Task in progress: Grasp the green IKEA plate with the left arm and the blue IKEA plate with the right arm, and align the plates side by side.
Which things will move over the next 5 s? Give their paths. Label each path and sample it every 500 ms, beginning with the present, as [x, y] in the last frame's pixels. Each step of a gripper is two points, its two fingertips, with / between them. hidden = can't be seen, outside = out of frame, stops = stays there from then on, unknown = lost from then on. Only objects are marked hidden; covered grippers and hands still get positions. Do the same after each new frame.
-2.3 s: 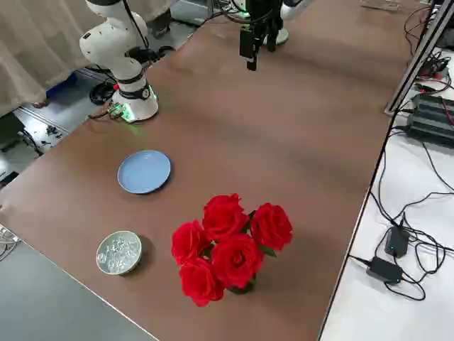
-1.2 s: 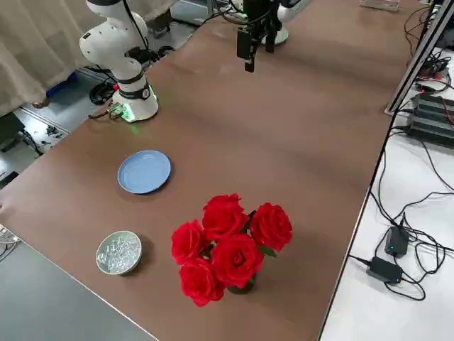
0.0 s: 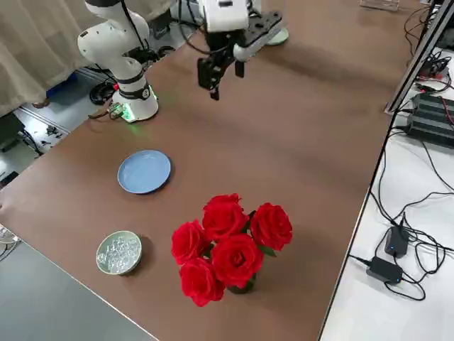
blue plate: [144, 171] [144, 171] [144, 171] [144, 171] [144, 171] [144, 171] [151, 168] [170, 159] [189, 149] [206, 140] [219, 131]
left gripper: [215, 99]/[240, 76] [194, 117]/[214, 102] [174, 135]/[189, 128] [153, 153]/[164, 153] [152, 165]/[162, 163] [151, 176]/[161, 172] [159, 175]/[164, 172] [178, 164]/[183, 162] [198, 153]/[202, 151] [215, 143]/[219, 141] [228, 134]/[232, 132]
right gripper: outside outside outside [274, 28]/[277, 26] [270, 32]/[273, 30] [266, 36]/[269, 34] [268, 38]/[271, 37] [271, 41]/[274, 39] [274, 43]/[277, 41] [278, 45]/[280, 43] [282, 47]/[284, 46]

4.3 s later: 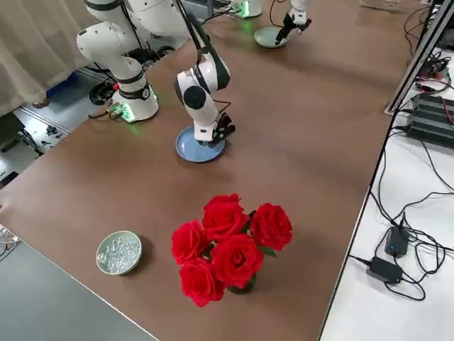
blue plate: [200, 143] [214, 134] [228, 125] [241, 117] [253, 110] [263, 102] [274, 95] [282, 89] [286, 85] [287, 83] [289, 81]
green plate: [272, 37] [274, 39] [277, 42] [280, 43] [282, 45] [285, 47] [288, 49] [291, 50] [295, 50] [299, 50] [302, 51]
left gripper: [209, 146]/[214, 145] [223, 137]/[227, 136] [236, 129]/[240, 127] [248, 121]/[252, 120] [258, 115]/[262, 113] [267, 106]/[271, 105] [276, 98]/[280, 96] [283, 91]/[287, 90] [287, 87]/[291, 85] [290, 86]/[293, 84] [292, 83]/[296, 81]
right gripper: [276, 44]/[279, 43] [280, 46]/[283, 45] [284, 48]/[286, 47] [288, 50]/[290, 49] [291, 52]/[294, 50] [294, 53]/[297, 52] [297, 55]/[300, 54] [300, 57]/[303, 55] [305, 58]/[308, 56] [309, 58]/[312, 57] [313, 59]/[316, 57]

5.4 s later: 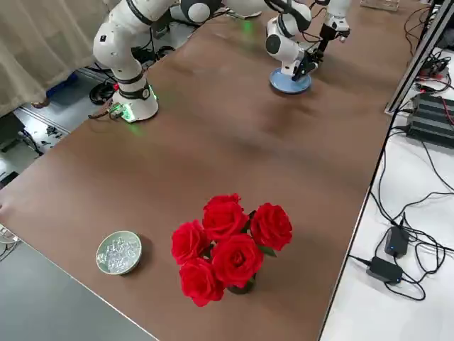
left gripper: [293, 80]/[299, 77] [296, 81]/[303, 78] [298, 82]/[308, 79] [297, 90]/[307, 80] [295, 100]/[305, 81] [280, 94]/[291, 72] [257, 78]/[268, 58] [252, 75]/[265, 56] [251, 75]/[267, 57] [251, 74]/[269, 57] [254, 70]/[272, 53]
right gripper: [316, 59]/[319, 58] [317, 60]/[320, 58] [318, 60]/[321, 59] [318, 61]/[321, 60] [317, 63]/[320, 61] [314, 63]/[317, 62] [310, 64]/[313, 62] [307, 63]/[310, 62] [303, 62]/[306, 61] stops

